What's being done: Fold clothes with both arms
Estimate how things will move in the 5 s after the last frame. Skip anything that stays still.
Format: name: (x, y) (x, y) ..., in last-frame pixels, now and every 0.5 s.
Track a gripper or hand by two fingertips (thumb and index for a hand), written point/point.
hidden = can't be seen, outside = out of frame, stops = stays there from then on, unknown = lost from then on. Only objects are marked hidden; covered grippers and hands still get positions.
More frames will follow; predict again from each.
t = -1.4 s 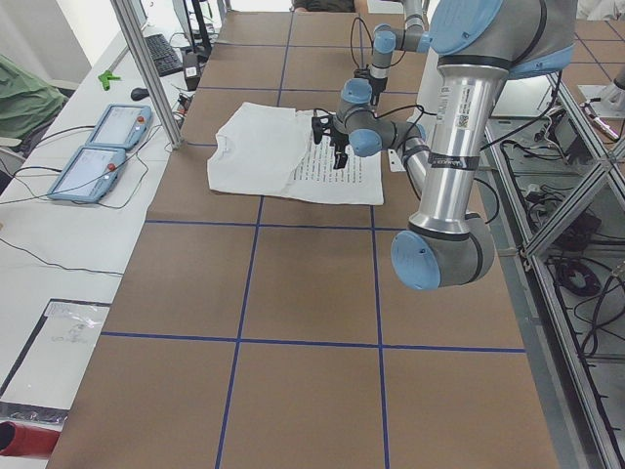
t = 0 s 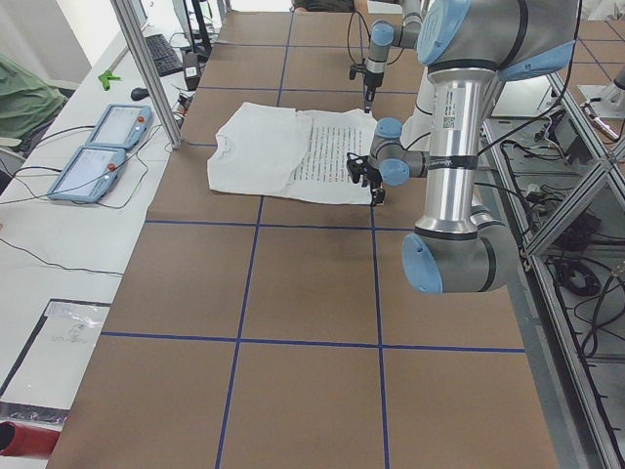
white printed T-shirt: (295, 155) (295, 155) (295, 155) (295, 155) (295, 155) (295, 155) (295, 153) (296, 152) (299, 150) (309, 150) (316, 149)
robot's left gripper: (372, 206)/(365, 188) (376, 206)/(369, 190) (375, 205)/(371, 195) (375, 204)/(372, 196) (376, 204)/(373, 196) (377, 204)/(374, 196) (378, 201)/(376, 198) (380, 190)/(380, 189) (385, 175)/(385, 174) (396, 156)/(396, 155) (412, 144)/(412, 143)
robot's right gripper: (367, 113)/(367, 113) (366, 113)/(366, 113) (364, 112)/(364, 112) (364, 112)/(364, 112) (364, 112)/(364, 112) (363, 112)/(364, 112) (363, 112)/(363, 111) (361, 111)/(361, 110) (364, 99)/(364, 98) (375, 84)/(376, 84) (390, 68)/(390, 68)

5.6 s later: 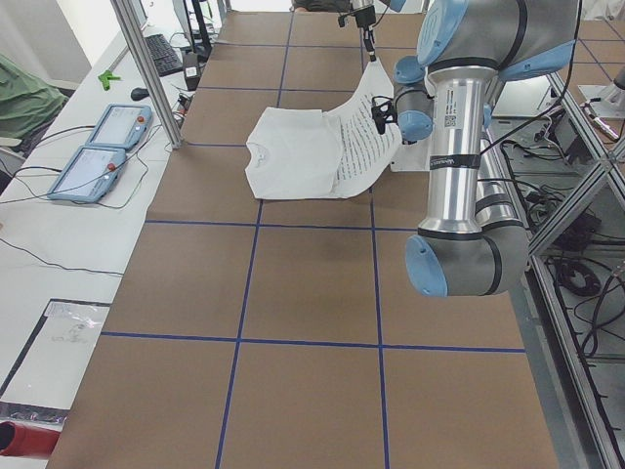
white printed T-shirt: (322, 149) (309, 151) (302, 152) (298, 153) (294, 153) (293, 153) stops
robot's left gripper: (404, 143)/(404, 142) (366, 142)/(366, 141) (332, 141)/(332, 140) (309, 150)/(309, 150) (287, 165)/(287, 165) (274, 180)/(274, 179) (264, 188)/(264, 188) (261, 184)/(261, 184) (260, 184)/(259, 183) (261, 190)/(259, 177) (262, 188)/(259, 168)
robot's right gripper: (374, 62)/(374, 62) (340, 67)/(340, 67) (314, 70)/(314, 69) (294, 75)/(294, 75) (276, 85)/(276, 84) (267, 88)/(268, 88) (263, 89)/(263, 89) (261, 93)/(261, 93) (265, 99)/(266, 99) (266, 101)/(269, 96) (288, 98)/(292, 89)

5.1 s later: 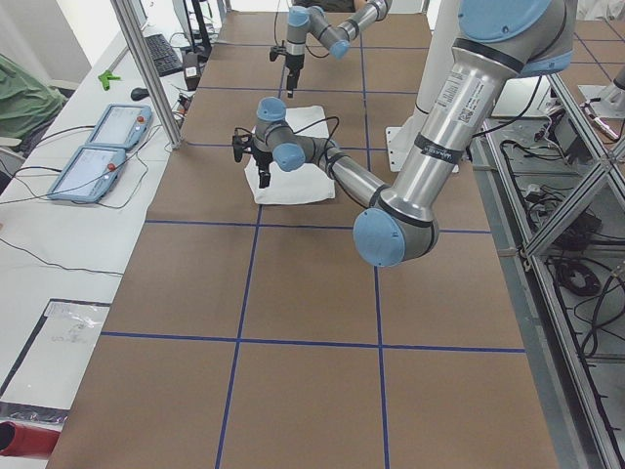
white printed T-shirt: (290, 156) (290, 156) (290, 156) (290, 156) (297, 147) (304, 138) (322, 125) (338, 115) (343, 114) (349, 114) (352, 113)
robot's left gripper: (262, 187)/(259, 166) (267, 172)/(264, 151) (268, 168)/(266, 147) (268, 168)/(265, 147) (267, 167)/(264, 146) (267, 164)/(265, 143) (268, 162)/(266, 141) (267, 162)/(265, 141) (267, 162)/(264, 140) (283, 161)/(281, 141) (323, 158)/(320, 139)
robot's right gripper: (292, 98)/(296, 89) (317, 108)/(321, 99) (317, 115)/(321, 106) (318, 115)/(320, 110) (319, 108)/(319, 108) (328, 90)/(328, 90) (358, 80)/(358, 80) (392, 86)/(392, 86) (406, 90)/(406, 88) (389, 98)/(388, 90) (357, 91)/(359, 84)

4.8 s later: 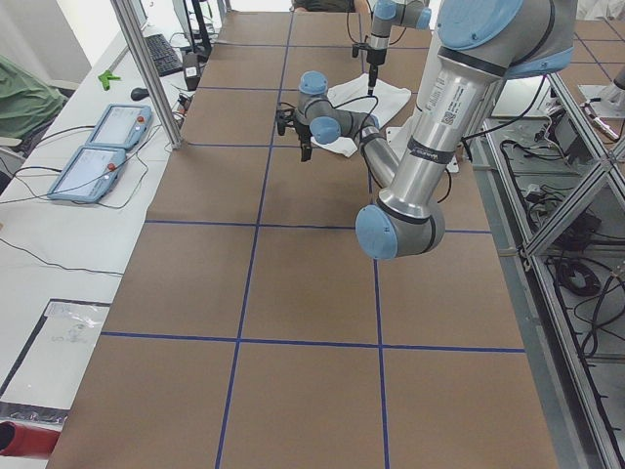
white printed T-shirt: (352, 113) (352, 113) (352, 113) (352, 113) (352, 113) (352, 113) (348, 117) (343, 121) (326, 127) (308, 133) (289, 139)
robot's left gripper: (304, 161)/(302, 141) (341, 156)/(337, 138) (347, 157)/(342, 140) (346, 159)/(342, 143) (347, 158)/(343, 144) (348, 155)/(345, 145) (347, 150)/(347, 149) (326, 153)/(326, 153) (283, 163)/(283, 162) (252, 161)/(252, 160) (229, 153)/(229, 152)
robot's right gripper: (370, 95)/(370, 87) (348, 88)/(350, 81) (344, 87)/(346, 80) (342, 86)/(345, 80) (342, 86)/(345, 80) (341, 85)/(344, 79) (340, 85)/(343, 79) (339, 85)/(342, 78) stops

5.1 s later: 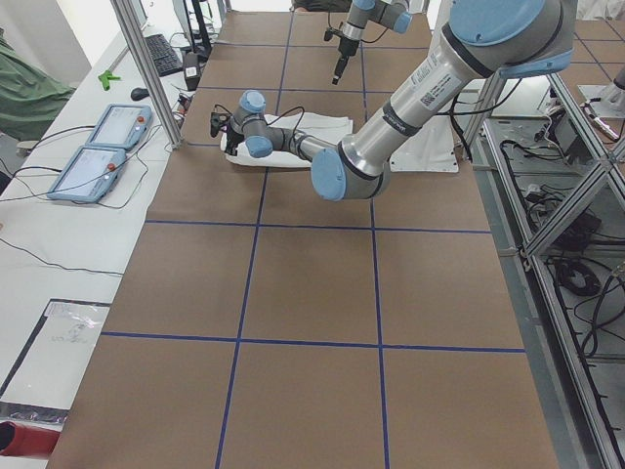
robot's left gripper: (227, 152)/(227, 151) (223, 152)/(223, 143) (220, 160)/(221, 139) (242, 173)/(244, 151) (262, 166)/(264, 143) (264, 165)/(266, 142) (264, 164)/(266, 142) (265, 164)/(267, 141) stops
robot's right gripper: (334, 85)/(338, 78) (333, 85)/(337, 79) (324, 92)/(328, 84) (315, 103)/(317, 90) (300, 119)/(300, 104) (300, 125)/(299, 109) (303, 127)/(302, 111) stops

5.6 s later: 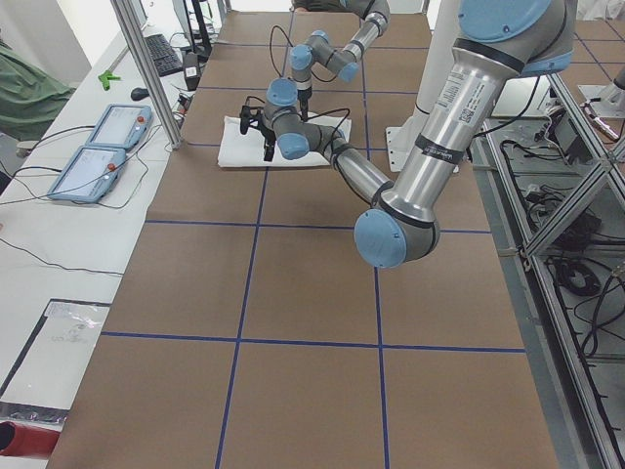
human hand on the right: outside outside outside outside outside outside outside outside outside (41, 64)/(51, 68) (60, 75)/(68, 75)
robot's left gripper: (266, 159)/(268, 136) (268, 159)/(270, 136) (271, 157)/(272, 134) (277, 154)/(277, 131) (315, 152)/(311, 130) (347, 162)/(339, 144) (349, 165)/(341, 149) (347, 161)/(342, 151) stops
robot's right gripper: (306, 121)/(305, 106) (306, 118)/(305, 103) (305, 111)/(304, 96) (305, 105)/(303, 91) (308, 98)/(306, 85) (312, 95)/(311, 83) stops

